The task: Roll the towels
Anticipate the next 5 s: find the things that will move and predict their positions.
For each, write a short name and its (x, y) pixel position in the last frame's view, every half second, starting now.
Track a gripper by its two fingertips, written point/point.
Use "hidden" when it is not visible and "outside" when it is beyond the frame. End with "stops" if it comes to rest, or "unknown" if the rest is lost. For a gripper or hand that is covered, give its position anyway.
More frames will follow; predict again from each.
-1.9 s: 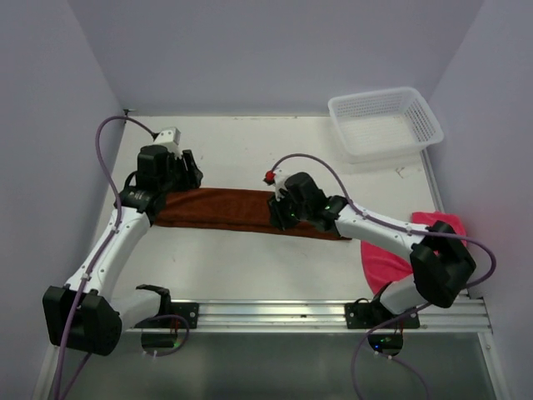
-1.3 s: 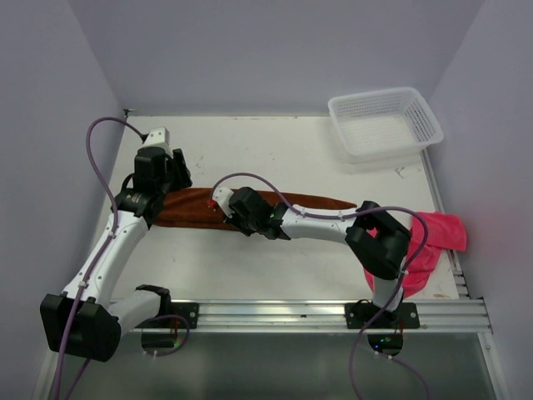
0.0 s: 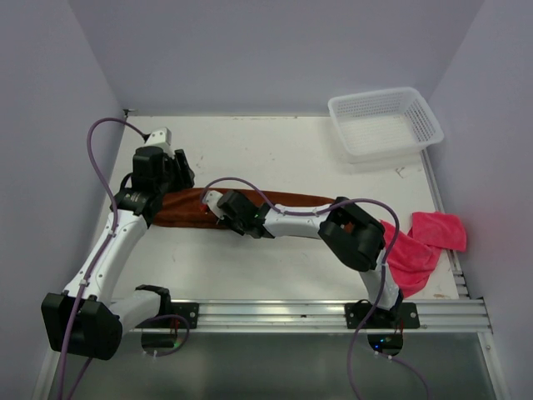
robot's right gripper: (236, 223)/(238, 219) (237, 223)/(238, 220) (236, 225)/(238, 222) (237, 225)/(238, 223) (239, 226)/(241, 222) (239, 223)/(240, 221) (239, 226)/(240, 224) (237, 228)/(239, 223) (275, 201)/(284, 196) (358, 201)/(365, 205) (352, 206)/(358, 209)

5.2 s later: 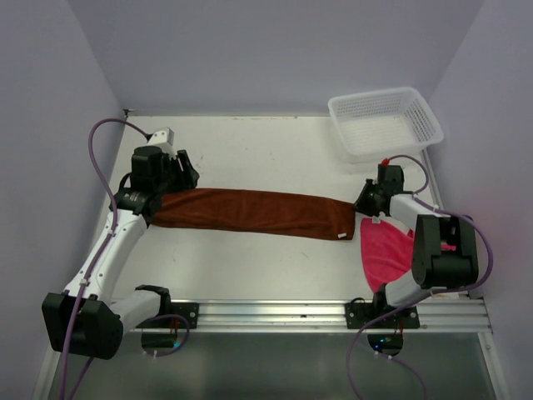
brown towel: (253, 212) (253, 211) (253, 210) (253, 210) (260, 208) (279, 204) (279, 203) (261, 204) (252, 204) (247, 204) (243, 206)
robot's right gripper: (353, 207)/(355, 208) (354, 197)/(355, 198) (351, 201)/(358, 204) (348, 206)/(354, 209) (357, 208)/(357, 208) (382, 179)/(382, 179) (340, 157)/(340, 157) (280, 161)/(280, 161) (239, 168)/(239, 168) (222, 177)/(222, 177) (209, 186)/(209, 186)

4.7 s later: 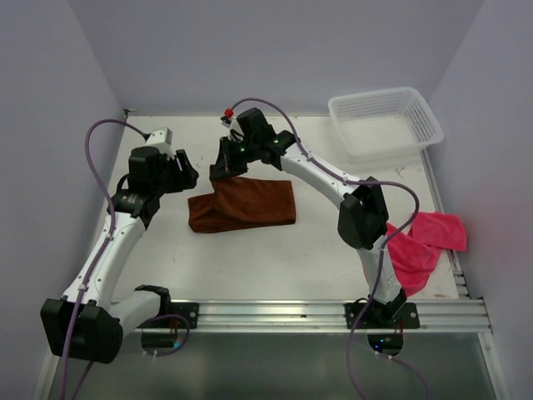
robot's left gripper: (180, 176)/(197, 174) (180, 176)/(197, 173) (179, 176)/(196, 174) (177, 175)/(194, 173) (197, 184)/(206, 184) (210, 207)/(212, 206) (204, 219)/(205, 219) (203, 223)/(204, 223) (204, 187)/(212, 185) (243, 172)/(253, 171) (272, 171)/(281, 171)
robot's right gripper: (212, 178)/(212, 178) (208, 192)/(208, 192) (196, 192)/(206, 194) (222, 190)/(231, 192) (292, 197)/(294, 197) (290, 202)/(291, 202) (289, 207)/(290, 207) (290, 214)/(291, 215) (290, 202)/(295, 203) (291, 215)/(299, 217) (290, 216)/(294, 217)

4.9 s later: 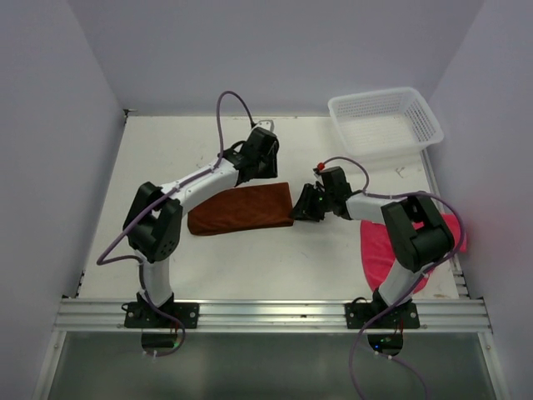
brown towel: (240, 209) (239, 209) (239, 209) (239, 209) (239, 209) (241, 210) (246, 212) (261, 214) (264, 215) (262, 214) (260, 214)
robot's left gripper: (266, 172)/(276, 172) (286, 181)/(295, 182) (287, 189)/(296, 191) (285, 188)/(294, 190) (282, 191)/(292, 193) (285, 191)/(288, 192) (294, 194)/(294, 194) (306, 191)/(306, 191) (310, 192)/(310, 192) (307, 192)/(307, 192) (304, 191)/(304, 191)
robot's right gripper: (290, 215)/(295, 217) (290, 218)/(292, 218) (289, 219)/(291, 219) (289, 219)/(290, 220) (289, 219)/(290, 220) (289, 220)/(290, 220) (295, 225)/(296, 225) (310, 228)/(310, 228) (314, 228)/(314, 228) (309, 227)/(309, 227) (306, 225)/(309, 224)

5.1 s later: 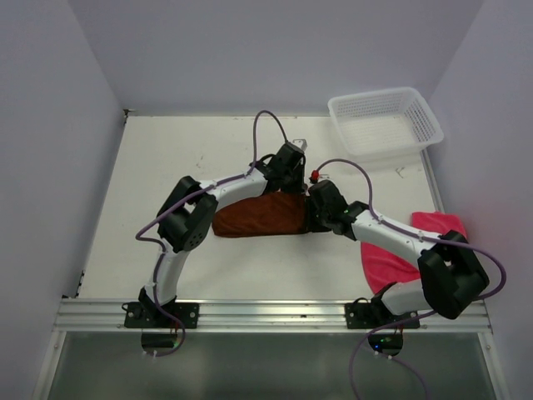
robot's left gripper: (304, 190)/(304, 190) (305, 189)/(305, 189) (305, 189)/(305, 189) (306, 188)/(307, 188) (303, 190)/(303, 190) (299, 191)/(299, 191) (294, 193)/(295, 193) stops
robot's right gripper: (304, 225)/(312, 225) (303, 225)/(312, 226) (311, 227)/(311, 227) (316, 227)/(316, 227) (314, 228)/(314, 228) (308, 228)/(308, 228) (301, 227)/(308, 226) (305, 215)/(313, 218) (295, 217)/(303, 221) (295, 221)/(305, 223) (295, 222)/(301, 223)

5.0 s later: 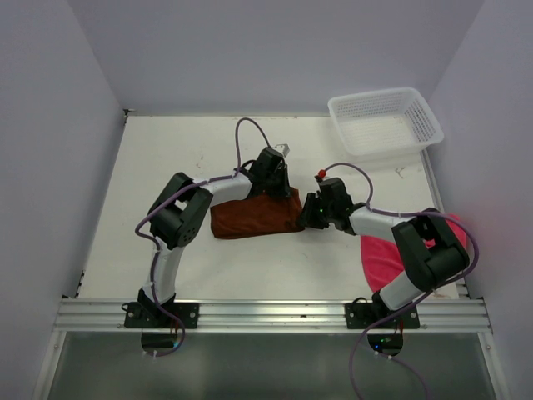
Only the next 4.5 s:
brown towel: (257, 213) (259, 220) (262, 226) (263, 227) (259, 227) (257, 227) (255, 227) (254, 228) (253, 230) (248, 233)
robot's left gripper: (290, 193)/(291, 194) (284, 196)/(289, 196) (283, 197)/(290, 197) (278, 190)/(286, 189) (275, 192)/(285, 191) (281, 186)/(291, 185) (279, 195)/(290, 195) (280, 196)/(287, 196) (283, 198)/(283, 198) (272, 194)/(274, 194)
robot's right gripper: (296, 222)/(301, 223) (306, 224)/(306, 224) (310, 222)/(310, 222) (311, 225)/(311, 225) (301, 228)/(302, 227) (299, 228)/(299, 228) (298, 229)/(298, 229) (296, 229)/(296, 229) (298, 227)/(298, 227) (290, 229)/(290, 229)

